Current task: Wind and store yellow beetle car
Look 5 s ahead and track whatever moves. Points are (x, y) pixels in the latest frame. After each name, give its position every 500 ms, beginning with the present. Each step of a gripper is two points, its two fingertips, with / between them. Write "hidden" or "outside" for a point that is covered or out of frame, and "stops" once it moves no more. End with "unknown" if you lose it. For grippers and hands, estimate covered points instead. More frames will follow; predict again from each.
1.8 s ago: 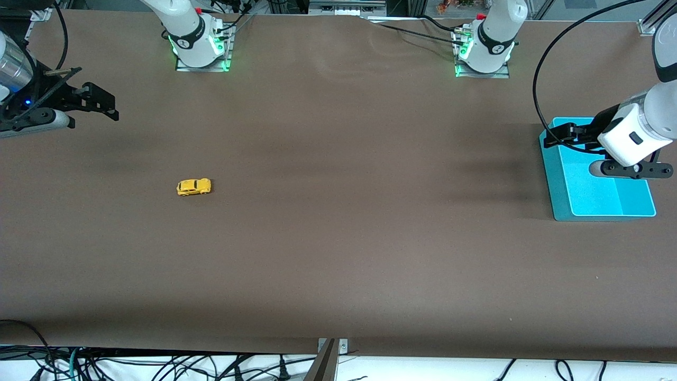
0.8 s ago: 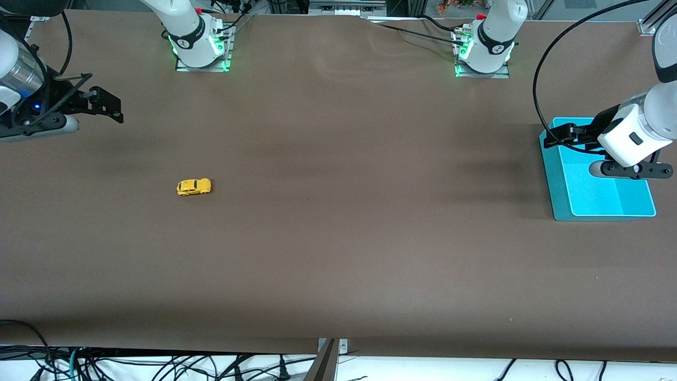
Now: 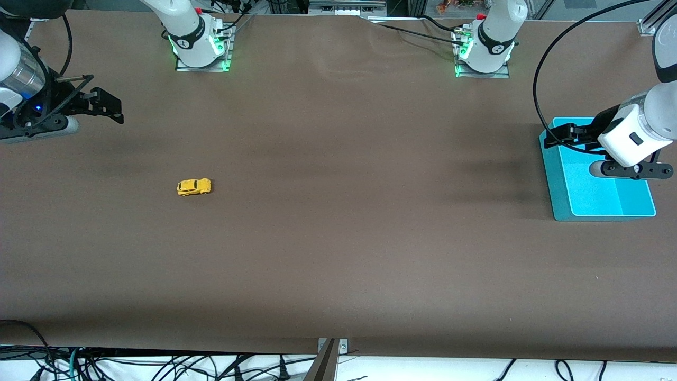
robot's right gripper: (79, 126)/(120, 120) (79, 126)/(119, 120) (79, 126)/(119, 120) (79, 126)/(119, 120) (79, 126)/(120, 120) (79, 126)/(120, 120) (79, 126)/(120, 120) (80, 126)/(120, 120) (120, 153)/(152, 135) (162, 191)/(174, 163) (183, 195)/(187, 169)

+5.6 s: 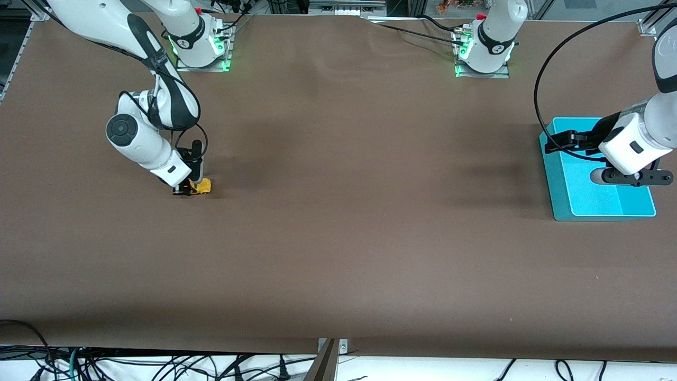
yellow beetle toy car: (194, 187) (194, 185) (212, 186) (207, 187) (202, 187) (197, 187) (185, 188) (172, 189) (160, 189) (231, 189) (350, 189)
robot's left gripper: (548, 148)/(585, 150) (550, 149)/(587, 150) (550, 149)/(587, 150) (552, 149)/(590, 152) (552, 145)/(588, 156) (548, 147)/(584, 158) (547, 143)/(581, 162) (548, 141)/(579, 164) (549, 140)/(575, 168) (545, 141)/(567, 172) (537, 145)/(552, 178)
robot's right gripper: (193, 192)/(194, 174) (193, 189)/(194, 178) (210, 190)/(211, 179) (221, 191)/(223, 180) (218, 191)/(220, 180) (198, 192)/(199, 181) (158, 193)/(160, 183) (146, 192)/(148, 182) (152, 194)/(155, 182) (154, 211)/(156, 183) (127, 218)/(131, 187)

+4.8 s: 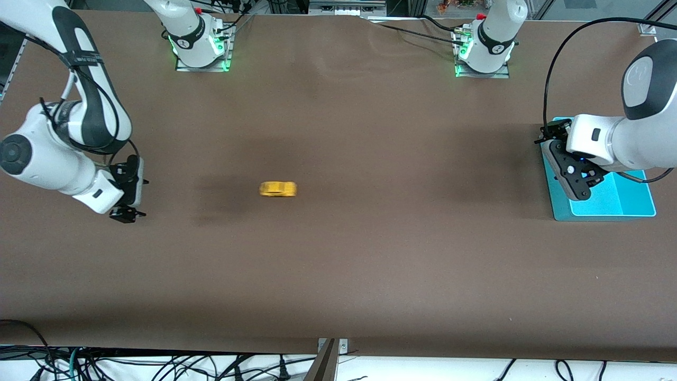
yellow beetle toy car: (278, 189) (435, 189) (510, 187) (526, 186) (526, 186) (526, 186) (526, 186) (526, 186) (532, 186) (550, 181) (581, 175)
robot's left gripper: (540, 142)/(558, 175) (532, 148)/(544, 181) (532, 155)/(541, 186) (545, 164)/(550, 194) (536, 169)/(540, 196) (533, 173)/(537, 199) (528, 174)/(532, 199) (526, 178)/(529, 196) (527, 180)/(529, 192) (549, 176)/(551, 190) (592, 164)/(595, 179)
robot's right gripper: (142, 214)/(145, 184) (112, 216)/(119, 183) (90, 200)/(109, 167) (67, 173)/(102, 147) (59, 137)/(101, 127) (50, 131)/(93, 124) stops

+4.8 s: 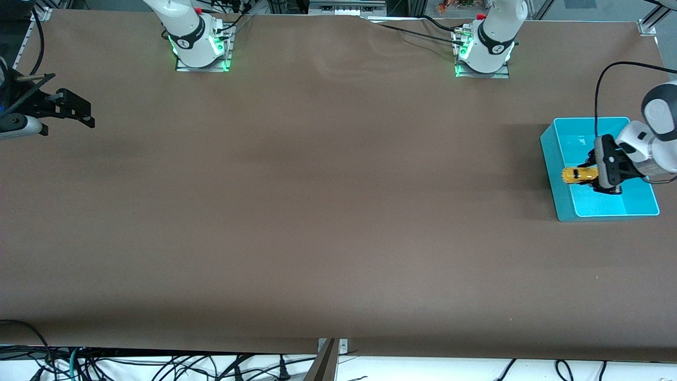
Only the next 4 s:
robot's left gripper: (582, 168)/(585, 183) (605, 162)/(608, 176) (586, 171)/(589, 184) (586, 171)/(590, 188) (602, 161)/(609, 189) (583, 161)/(597, 190) (555, 158)/(585, 182) (541, 151)/(581, 159) (563, 139)/(604, 141)

